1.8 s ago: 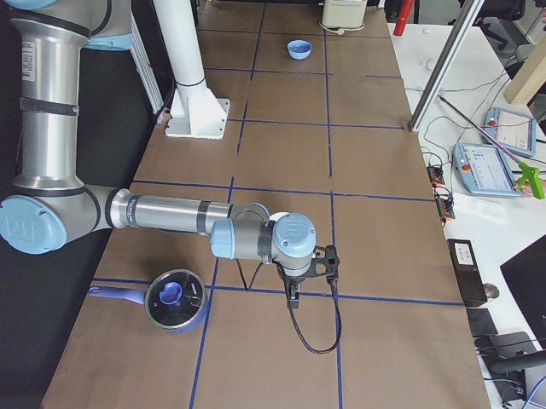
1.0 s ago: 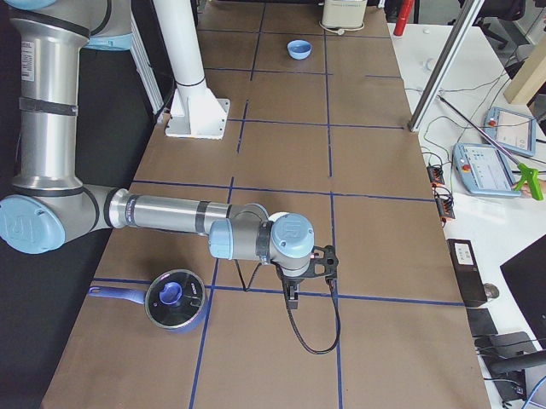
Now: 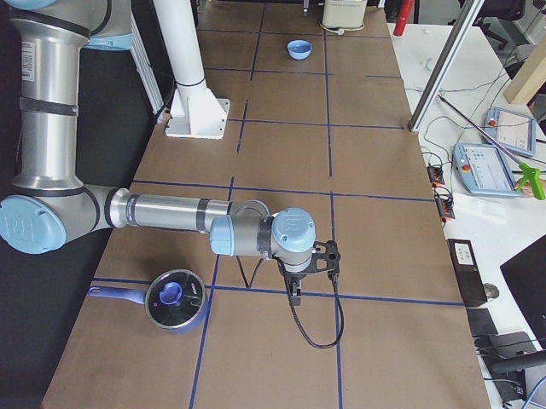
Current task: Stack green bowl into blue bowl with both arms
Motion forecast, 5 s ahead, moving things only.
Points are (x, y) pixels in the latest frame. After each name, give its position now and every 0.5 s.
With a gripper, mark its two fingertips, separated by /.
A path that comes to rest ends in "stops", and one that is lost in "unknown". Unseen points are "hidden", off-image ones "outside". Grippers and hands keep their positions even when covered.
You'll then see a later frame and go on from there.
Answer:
blue bowl: (299, 49) (299, 49) (299, 49) (299, 49) (297, 51) (296, 77) (295, 101) (293, 111) (293, 115) stops
robot's left gripper: (304, 14)/(304, 20) (299, 36)/(299, 42) (296, 45)/(297, 51) (296, 50)/(296, 51) (295, 49)/(295, 49) (302, 65)/(302, 65) (288, 98)/(289, 98) (286, 110)/(287, 111) (287, 109)/(288, 111) (292, 92)/(298, 99) (291, 71)/(297, 79)
robot's right gripper: (294, 265)/(294, 297) (294, 265)/(295, 297) (295, 264)/(296, 296) (296, 263)/(298, 294) (298, 261)/(300, 293) (301, 259)/(302, 290) (303, 254)/(303, 285) (301, 249)/(301, 280) (301, 248)/(301, 279) (301, 247)/(301, 278) (299, 243)/(297, 272)

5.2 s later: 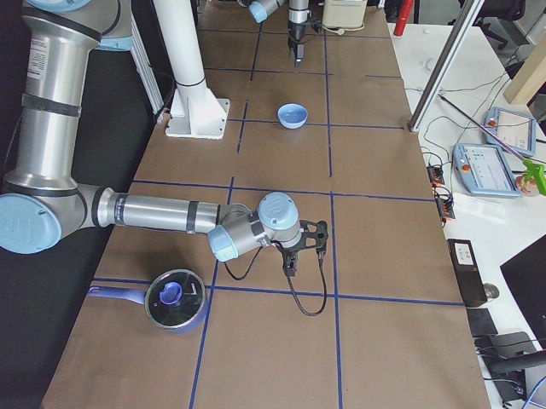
green bowl: (282, 230) (282, 230) (282, 230) (285, 221) (292, 203) (299, 184) (300, 152) (301, 119) (299, 102) (293, 107) (293, 110)
robot's left gripper: (291, 61)/(296, 68) (292, 45)/(295, 53) (292, 43)/(296, 52) (292, 43)/(296, 52) (293, 43)/(296, 51) (293, 43)/(296, 51) (298, 34)/(298, 43) (305, 22)/(303, 32) (312, 15)/(309, 25) stops
robot's right gripper: (295, 240)/(293, 268) (288, 235)/(284, 261) (283, 233)/(280, 257) (281, 234)/(279, 257) (281, 242)/(280, 246) (293, 206)/(293, 207) (307, 162)/(307, 164) (311, 125)/(311, 126) (296, 111)/(296, 112) (291, 116)/(291, 116) (292, 115)/(291, 119)

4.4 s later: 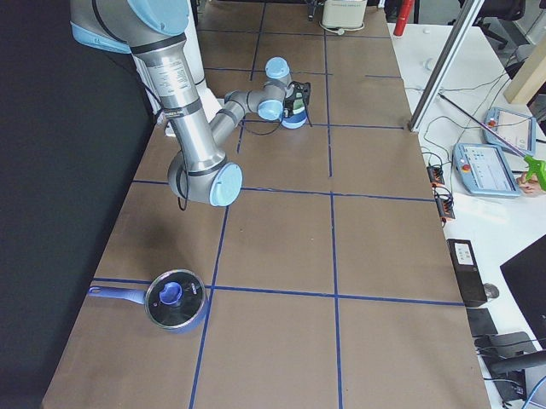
robot's left gripper: (313, 14)/(310, 25) (313, 14)/(310, 24) (313, 14)/(310, 25) (314, 12)/(311, 22) outside/(317, 7) outside outside/(305, 3) stops
robot's right gripper: (291, 114)/(291, 115) (291, 116)/(291, 118) (295, 110)/(294, 123) (306, 109)/(303, 127) (317, 128)/(319, 146) (323, 175)/(331, 196) (313, 207)/(319, 231) (313, 237)/(316, 264) (308, 266)/(309, 297) (300, 265)/(299, 296) (299, 265)/(298, 297)

